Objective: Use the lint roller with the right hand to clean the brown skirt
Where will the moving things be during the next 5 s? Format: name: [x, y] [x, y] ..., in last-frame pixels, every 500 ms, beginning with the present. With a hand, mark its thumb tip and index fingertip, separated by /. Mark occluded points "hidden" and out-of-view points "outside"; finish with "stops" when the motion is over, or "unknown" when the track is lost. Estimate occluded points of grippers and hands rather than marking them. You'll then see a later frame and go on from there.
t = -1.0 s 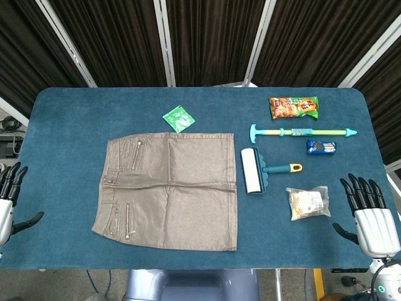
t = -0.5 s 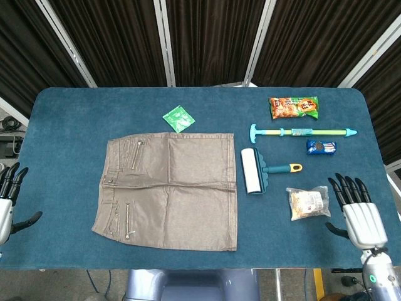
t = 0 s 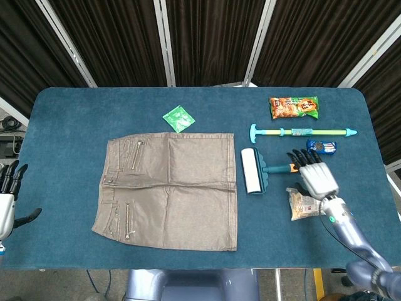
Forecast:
teal lint roller: [263, 170] [263, 170] [263, 170] [256, 168] [249, 166] [209, 193] [174, 226] [202, 197] [220, 184] [186, 217] [174, 230]
left robot hand: [41, 209]/[27, 165] [42, 208]/[29, 164] [41, 207]/[29, 163] [42, 206]/[29, 162] [44, 208]/[31, 163] [44, 208]/[32, 164] [39, 208]/[26, 164] [42, 208]/[29, 164] [47, 209]/[35, 164] [44, 209]/[33, 164] [42, 208]/[29, 164]
right robot hand: [296, 184]/[288, 153] [284, 176]/[274, 151] [278, 174]/[269, 151] [276, 172]/[268, 157] [270, 169]/[261, 154] [225, 186]/[218, 175] [184, 216]/[177, 208] [214, 190]/[207, 180] [231, 179]/[225, 169] [193, 207]/[187, 198] [179, 218]/[173, 209]

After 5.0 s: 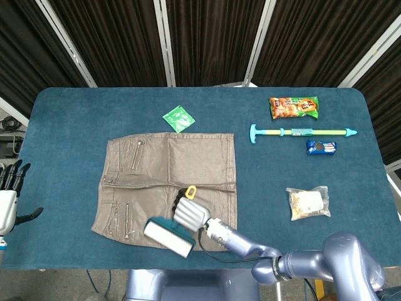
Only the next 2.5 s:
teal lint roller: [174, 230] [212, 187] [244, 167] [271, 159] [277, 159] [278, 159]
right robot hand: [179, 218]/[173, 209] [221, 179]/[215, 169] [256, 166]/[250, 153] [284, 161]/[280, 145] [291, 159]/[288, 136] [315, 189]/[315, 151]

